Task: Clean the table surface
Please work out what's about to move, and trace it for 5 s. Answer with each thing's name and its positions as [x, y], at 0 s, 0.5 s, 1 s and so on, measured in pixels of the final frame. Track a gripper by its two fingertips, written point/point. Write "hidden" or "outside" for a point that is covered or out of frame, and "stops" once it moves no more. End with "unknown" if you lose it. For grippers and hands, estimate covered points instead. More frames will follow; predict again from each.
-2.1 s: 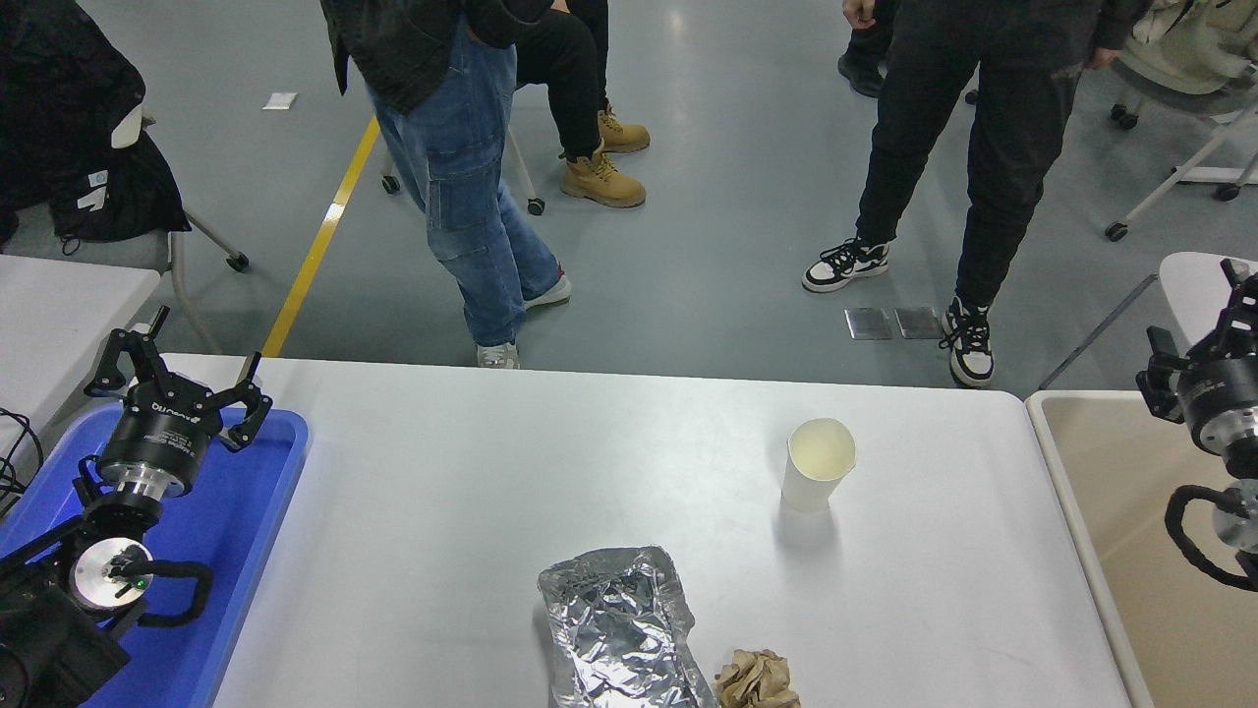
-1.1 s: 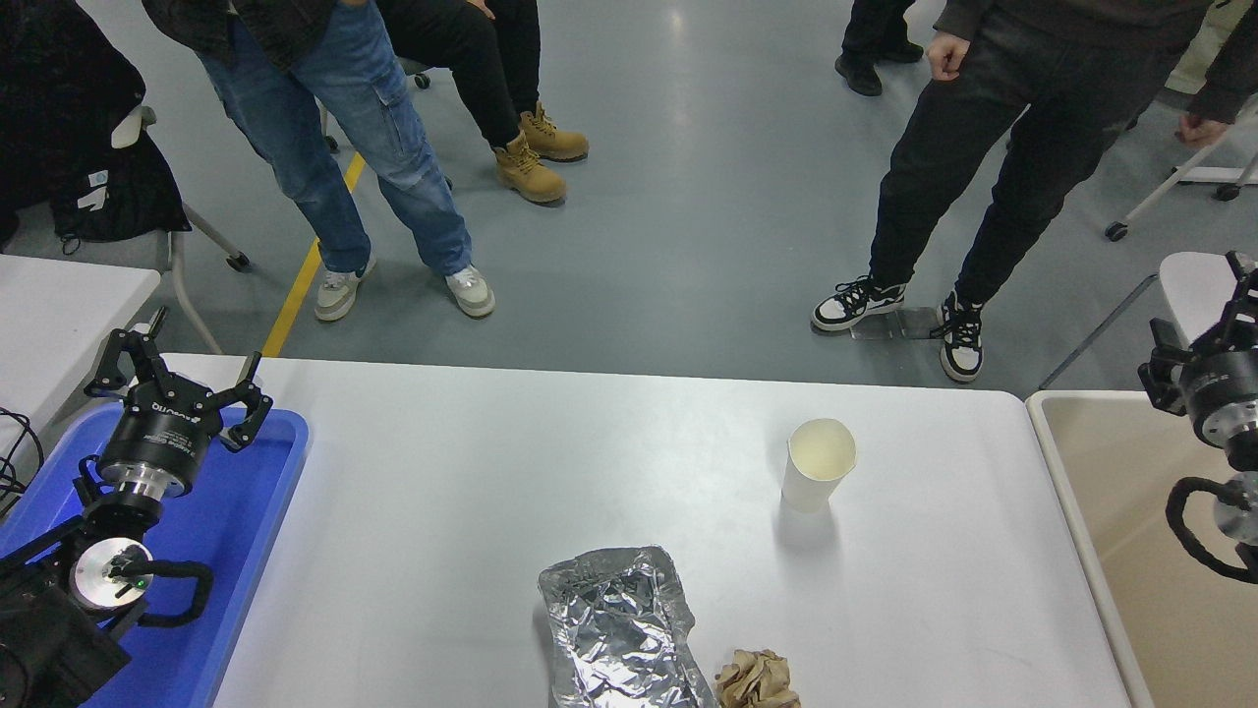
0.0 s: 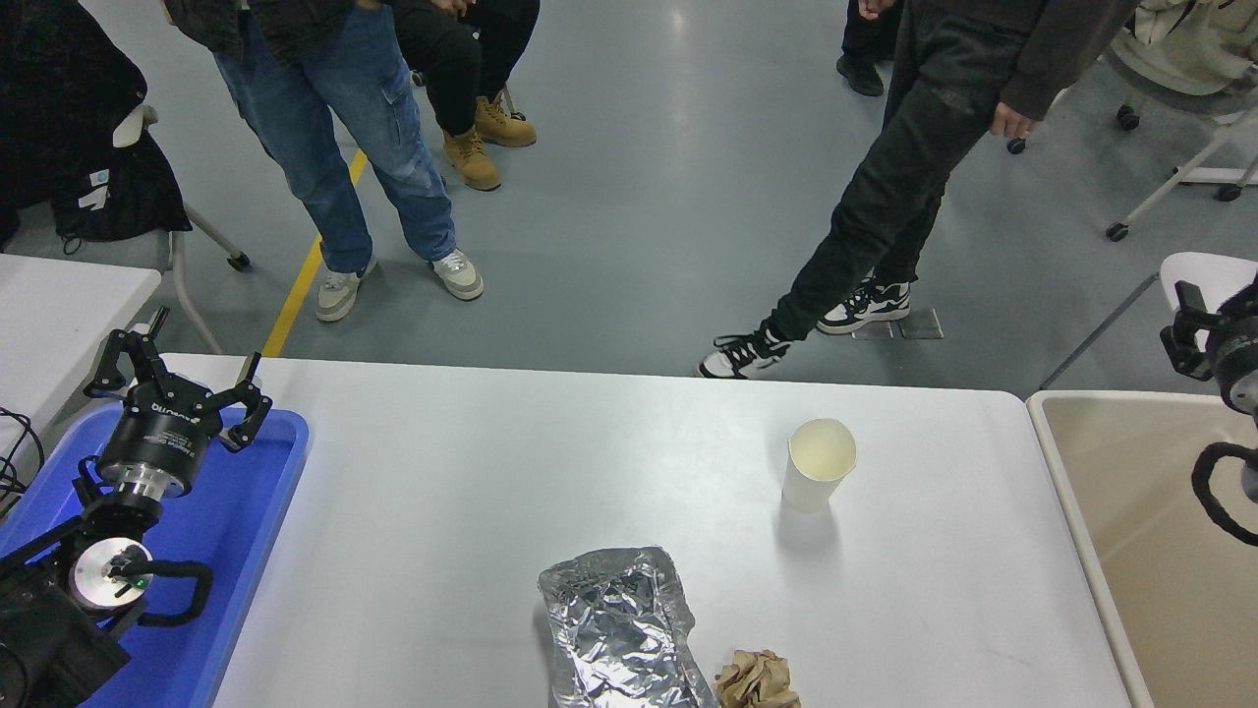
white paper cup: [816, 464] [816, 464] [816, 464] [816, 464] [816, 464] [816, 464] [816, 464] [818, 464] [825, 466] [826, 447] [827, 403]
right gripper: [1181, 283]/[1256, 240] [1201, 291]/[1227, 207] [1076, 291]/[1082, 253] [919, 334]/[938, 321] [831, 396]/[845, 388] [809, 428]/[819, 425] [812, 442]/[820, 442] [828, 444]/[837, 448] [840, 447]/[850, 453] [840, 428]/[852, 432] [844, 386]/[860, 387]

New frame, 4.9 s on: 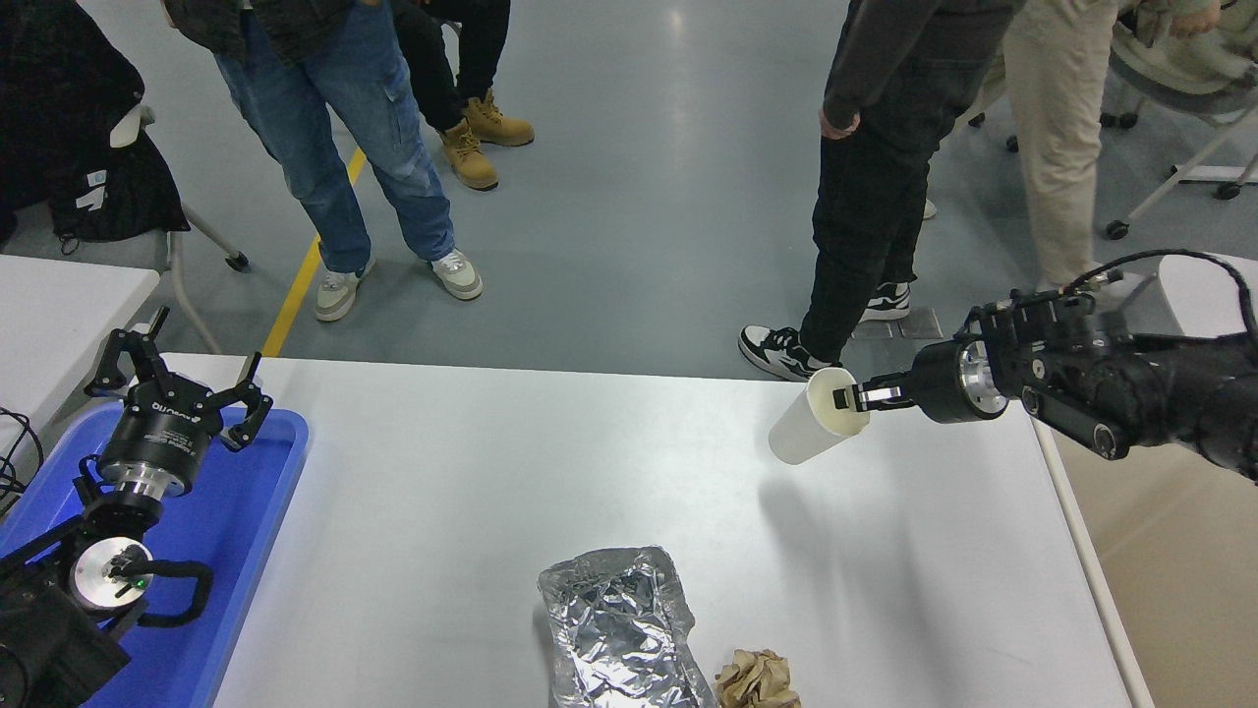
white paper cup: [820, 415] [866, 335] [949, 275] [1144, 323] hidden hidden hidden [1215, 564] [1184, 583] [1130, 614] hidden
right gripper: [835, 397]/[851, 399] [888, 323]/[909, 317] [975, 263]/[1000, 251] outside outside outside outside [1224, 552]/[1235, 540] [1221, 548]/[1234, 534] [1222, 513]/[1237, 500] [1221, 458]/[1238, 446]

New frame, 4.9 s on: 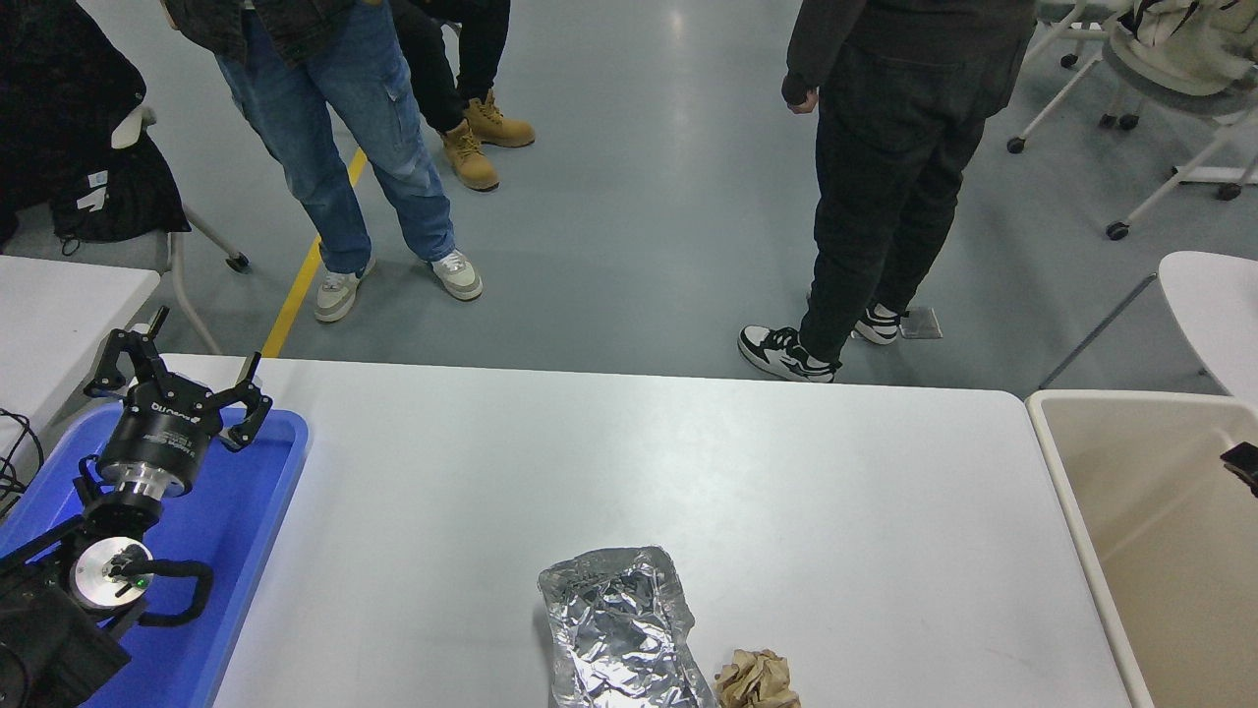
right gripper: [1221, 458]/[1238, 446] outside outside [1197, 173]/[1256, 157] [1159, 206]/[1243, 175] [1076, 282]/[1154, 221] [1055, 315]/[1131, 250] [1061, 322]/[1115, 250] [1071, 298]/[1072, 222] [913, 299]/[932, 289] [750, 411]/[759, 405]

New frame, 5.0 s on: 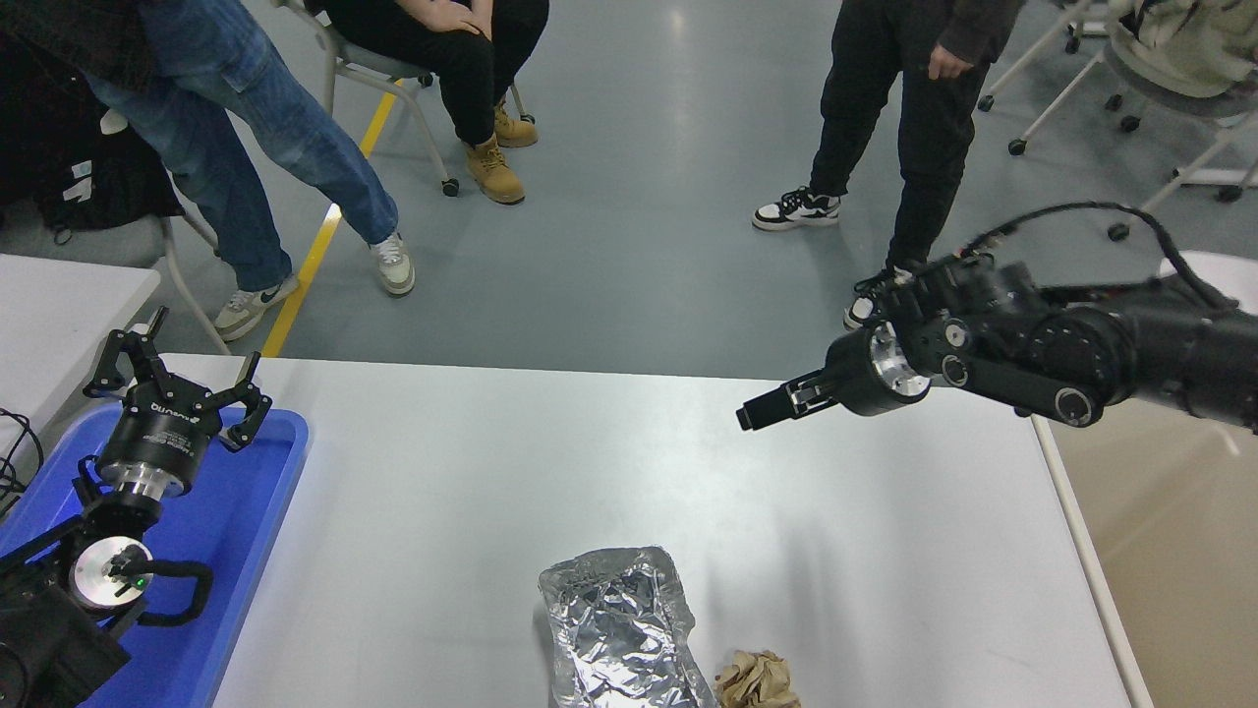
right gripper: [739, 419]/[747, 413] [642, 471]/[652, 479] [634, 450]/[644, 462] [606, 525]/[616, 535] [703, 538]/[713, 545] [740, 568]/[751, 571] [698, 591]/[711, 589] [662, 601]/[675, 600] [654, 616]/[666, 617] [648, 638]/[659, 643] [657, 646]/[668, 652]

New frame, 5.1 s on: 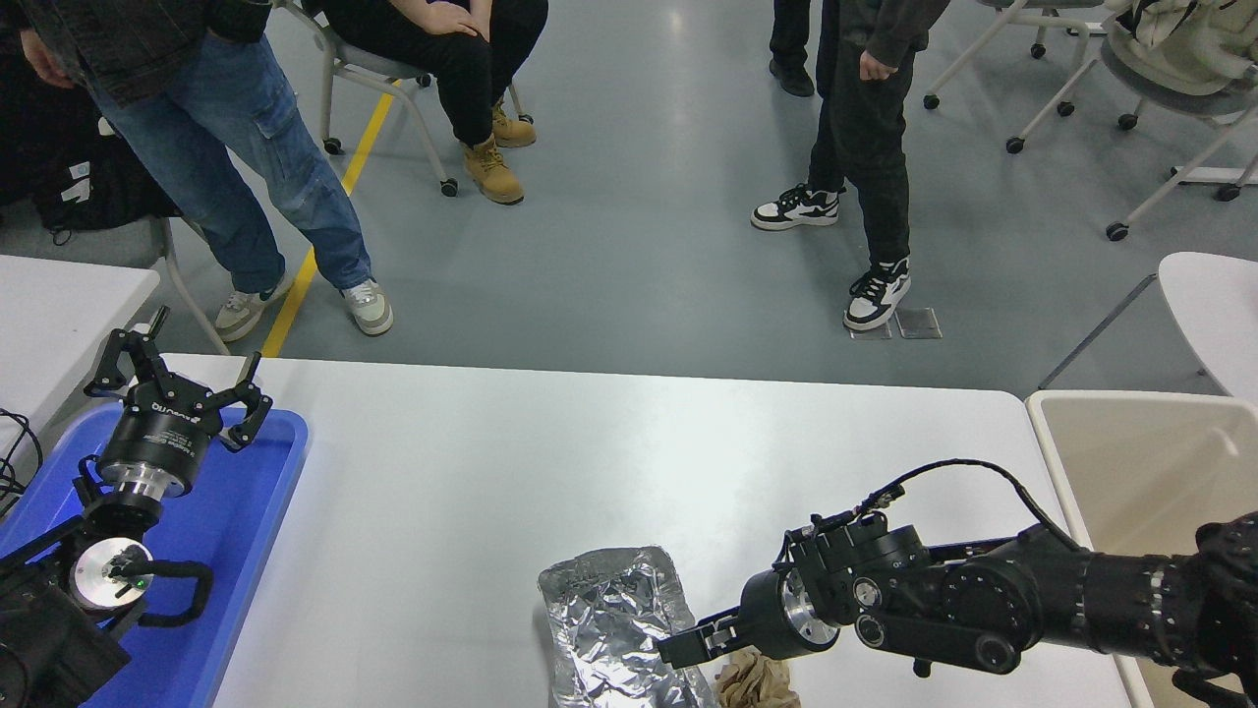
aluminum foil tray: [625, 637] [625, 637] [637, 643] [650, 628] [709, 566] [783, 496] [829, 413] [898, 331] [1097, 285] [1256, 369] [1256, 479]
crumpled brown paper: [757, 684] [757, 684] [788, 681] [786, 675] stops
right gripper: [658, 647]/[670, 653] [666, 651]/[678, 659] [682, 643]/[697, 657] [694, 620]/[709, 632] [753, 561]/[772, 564] [829, 496]/[852, 487] [874, 419]/[903, 403] [943, 348]/[973, 325] [1126, 324]/[1152, 311] outside outside

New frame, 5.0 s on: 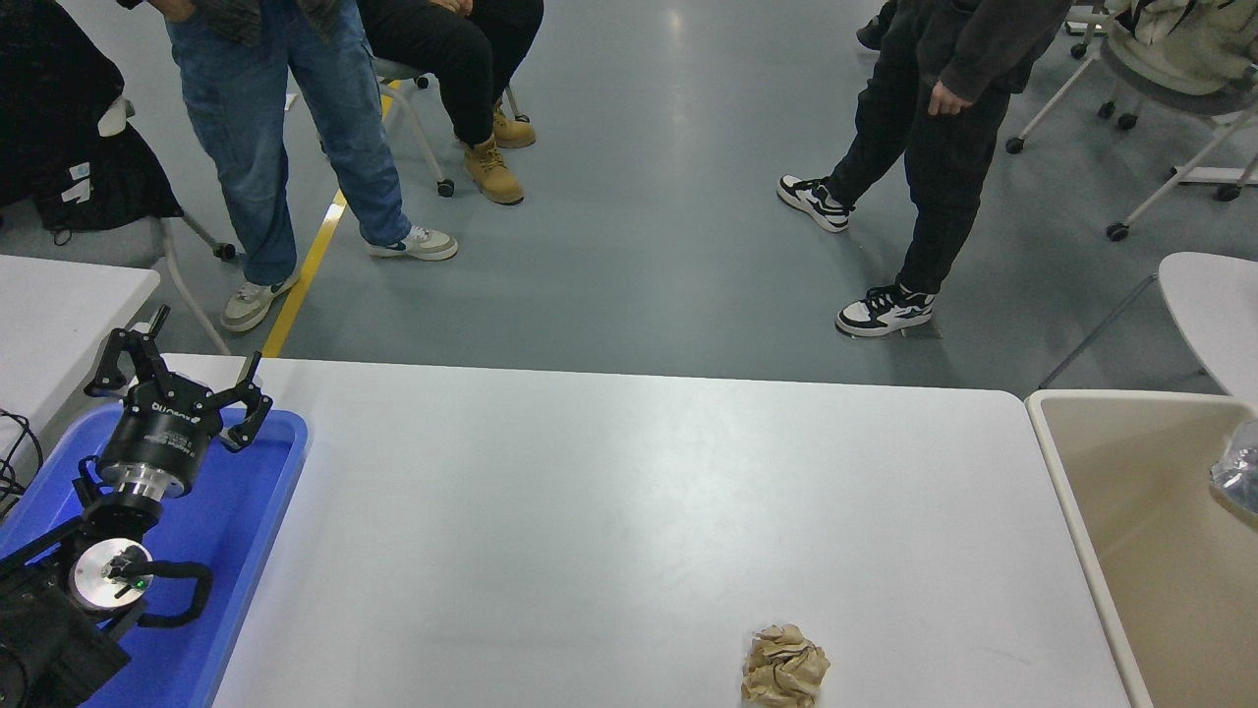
aluminum foil tray: [1256, 482] [1237, 524] [1207, 539] [1199, 545] [1193, 547] [1183, 557] [1179, 562] hidden hidden hidden hidden
right gripper: outside outside [1230, 563]/[1244, 551] [1219, 566]/[1234, 555] [1213, 566]/[1229, 555] [1199, 573]/[1214, 561] [1201, 553]/[1217, 541] [1213, 505]/[1230, 494] outside outside outside

